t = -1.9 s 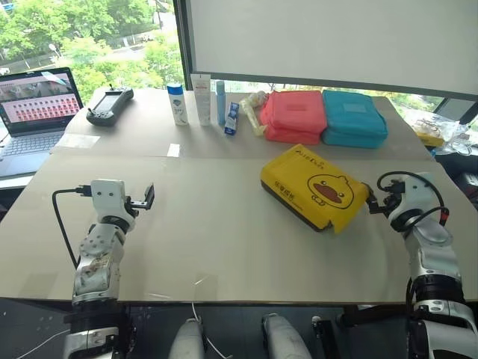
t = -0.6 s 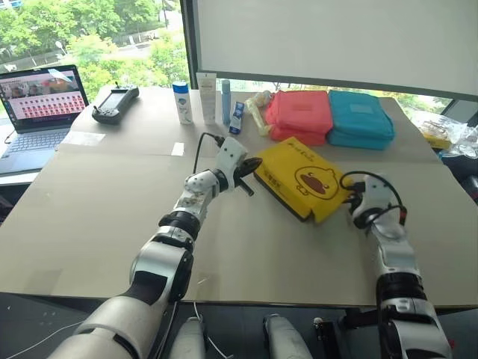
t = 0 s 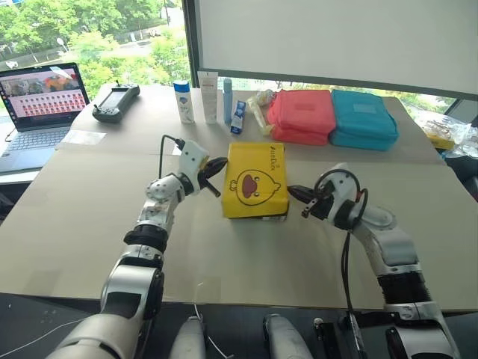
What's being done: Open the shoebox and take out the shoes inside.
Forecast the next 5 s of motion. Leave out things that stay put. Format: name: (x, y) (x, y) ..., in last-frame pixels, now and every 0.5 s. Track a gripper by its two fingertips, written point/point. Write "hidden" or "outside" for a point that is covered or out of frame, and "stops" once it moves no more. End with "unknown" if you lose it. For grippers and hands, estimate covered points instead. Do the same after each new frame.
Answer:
shoebox with yellow duck lid: (256, 181) (250, 185) (246, 194) (227, 221) (209, 247) (208, 257) (212, 260) (216, 257) (216, 259) (221, 227) (232, 210)
pink shoe with white sole: hidden hidden hidden (193, 275) (187, 278) (183, 281) (189, 280) (194, 277) (198, 282) (216, 247) (231, 230)
pink shoe with white sole: hidden hidden hidden (220, 250) (215, 253) (214, 256) (220, 255) (225, 253) (227, 254) (223, 221) (231, 205)
left gripper: (226, 158)/(228, 160) (205, 167)/(206, 170) (208, 183)/(209, 186) (234, 222)/(235, 225) (234, 232)/(235, 236) (202, 193)/(203, 196) (180, 169)/(182, 172) (178, 199)/(179, 202) (180, 225)/(179, 229) (177, 220)/(177, 224) (186, 204)/(186, 207)
right gripper: (287, 189)/(288, 187) (288, 183)/(289, 181) (272, 180)/(274, 177) (242, 185)/(243, 182) (231, 181)/(233, 178) (272, 160)/(274, 158) (336, 177)/(337, 175) (322, 264)/(323, 260) (275, 300)/(275, 296) (262, 238)/(262, 234) (276, 207)/(278, 205)

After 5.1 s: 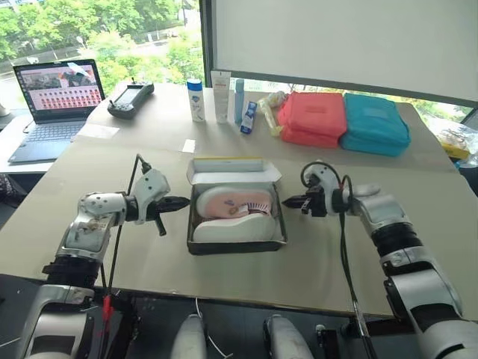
shoebox with yellow duck lid: (235, 209) (235, 210) (235, 210) (235, 210) (234, 209) (234, 208) (242, 186) (249, 179) (252, 179) (243, 181) (236, 189)
pink shoe with white sole: (235, 229) (234, 231) (234, 231) (234, 231) (233, 231) (232, 231) (233, 198) (233, 186) (236, 182) (236, 174) (228, 188)
pink shoe with white sole: (235, 203) (234, 205) (234, 205) (234, 205) (233, 205) (232, 204) (246, 178) (253, 171) (256, 170) (249, 171) (242, 181)
left gripper: (189, 200)/(190, 203) (142, 169)/(148, 175) (133, 165)/(151, 181) (136, 171)/(163, 193) (131, 176)/(159, 199) (127, 177)/(156, 199) (132, 176)/(160, 199) (133, 173)/(161, 196) (138, 171)/(164, 195) (145, 170)/(171, 194) (147, 169)/(173, 193)
right gripper: (282, 203)/(283, 201) (316, 190)/(318, 187) (287, 202)/(286, 185) (238, 227)/(231, 191) (239, 232)/(235, 208) (239, 233)/(238, 221) (237, 202)/(242, 192) (235, 190)/(243, 183) (240, 187)/(248, 180) (247, 182)/(251, 174) (236, 196)/(241, 186)

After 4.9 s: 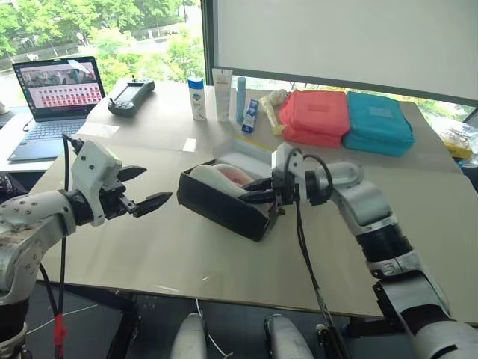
shoebox with yellow duck lid: (235, 191) (242, 182) (236, 181) (231, 184) (231, 176) (236, 172) (226, 176) (211, 178) (214, 189) (222, 191) (219, 190)
pink shoe with white sole: (229, 190) (224, 179) (218, 173) (214, 173) (229, 140) (248, 122) (231, 138) (206, 159) (234, 136) (337, 99) (343, 149)
pink shoe with white sole: (240, 183) (246, 174) (241, 172) (236, 176) hidden hidden hidden hidden (221, 189) (226, 189) (221, 189)
left gripper: (147, 169)/(173, 193) (149, 167)/(174, 191) (156, 165)/(180, 190) (159, 164)/(183, 189) (160, 164)/(183, 190) (164, 164)/(186, 189) (166, 162)/(189, 187) (155, 130)/(181, 156) (168, 175)/(190, 201) (170, 186)/(192, 210) (177, 185)/(199, 208)
right gripper: (238, 198)/(242, 188) (227, 187)/(237, 181) (222, 182)/(233, 177) (217, 180)/(227, 175) (233, 143)/(243, 142) (252, 127)/(263, 126) (235, 147)/(245, 143) (210, 168)/(221, 164) (235, 141)/(246, 138) (328, 122)/(339, 116) (344, 162)/(353, 156)

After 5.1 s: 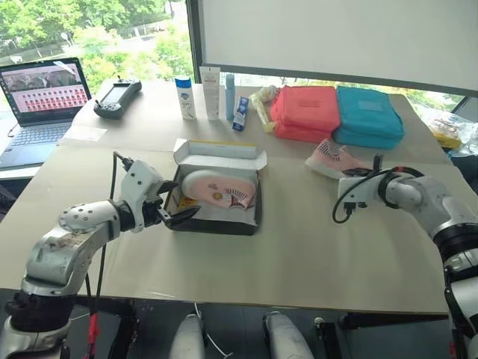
pink shoe with white sole: (338, 164) (336, 176) hidden (338, 180) (338, 180) (337, 180) (337, 180) (337, 180) (334, 180) hidden hidden
left gripper: (178, 184)/(201, 207) (176, 183)/(199, 206) (171, 181)/(193, 204) (166, 182)/(189, 204) (166, 182)/(189, 204) (166, 181)/(189, 203) (168, 179)/(191, 202) (169, 179)/(192, 201) (170, 179)/(192, 201) (173, 179)/(195, 201) (175, 179)/(198, 201)
right gripper: (343, 174)/(351, 167) (279, 173)/(287, 148) (221, 193)/(227, 160) (216, 197)/(218, 166) (225, 196)/(221, 168) (229, 200)/(228, 179) (212, 191)/(215, 173) (226, 198)/(226, 180) (228, 197)/(227, 179) (240, 201)/(236, 185) (243, 203)/(238, 188)

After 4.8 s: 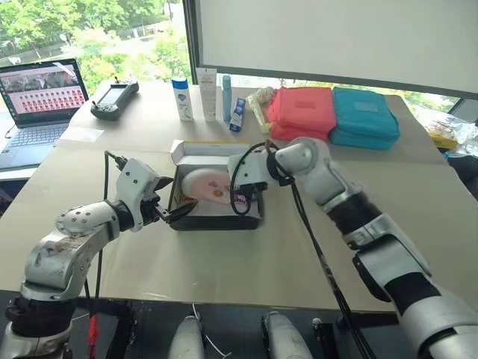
shoebox with yellow duck lid: (216, 188) (217, 188) (220, 182) (207, 179) (206, 176) (208, 175) (209, 175) stops
pink shoe with white sole: (218, 187) (219, 188) (220, 179) (205, 169) (220, 135) (279, 149) (318, 164) (335, 159) (322, 193) (310, 217) (311, 218)
left gripper: (175, 179)/(198, 200) (175, 180)/(198, 203) (175, 181)/(198, 203) (174, 180)/(198, 203) (174, 180)/(197, 203) (176, 180)/(199, 203) (177, 180)/(200, 203) (179, 181)/(201, 204) (180, 181)/(201, 204) (152, 170)/(177, 190) (105, 150)/(139, 162)
right gripper: (245, 203)/(239, 188) (240, 203)/(236, 188) (236, 191)/(233, 182) (217, 179)/(217, 171) (223, 144)/(227, 139) (284, 156)/(289, 149) (326, 168)/(331, 159) (347, 161)/(352, 152) (337, 190)/(338, 179) (342, 188)/(346, 170) (367, 161)/(381, 142)

